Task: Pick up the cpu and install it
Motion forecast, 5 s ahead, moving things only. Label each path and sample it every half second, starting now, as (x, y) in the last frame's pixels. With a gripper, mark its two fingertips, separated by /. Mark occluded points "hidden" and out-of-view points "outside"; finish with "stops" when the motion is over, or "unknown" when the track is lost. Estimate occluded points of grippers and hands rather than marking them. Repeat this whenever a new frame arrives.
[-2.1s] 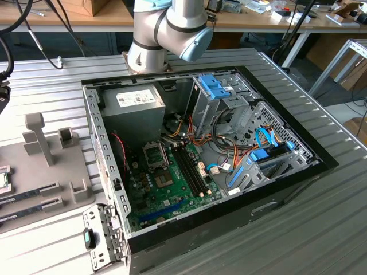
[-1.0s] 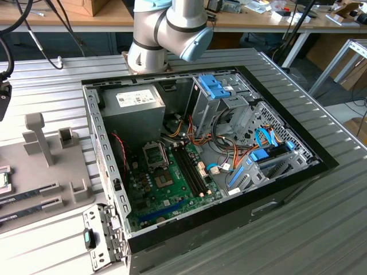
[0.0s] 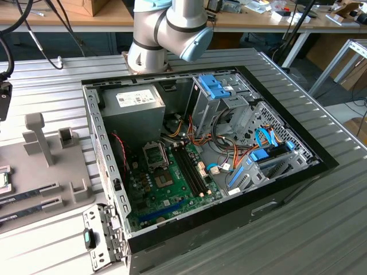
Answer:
gripper: outside (1, 134)/outside (1, 134)/outside (2, 135)/outside (2, 135)/outside (2, 136)/outside stops

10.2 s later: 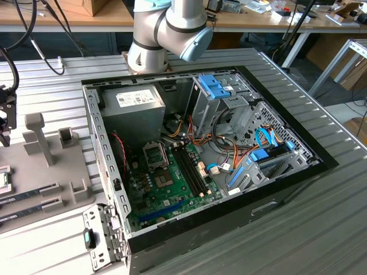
gripper: (5, 143)/outside (5, 143)/outside (5, 144)/outside (4, 144)/outside (4, 144)/outside (3, 145)/outside (2, 145)/outside (1, 145)/outside stops

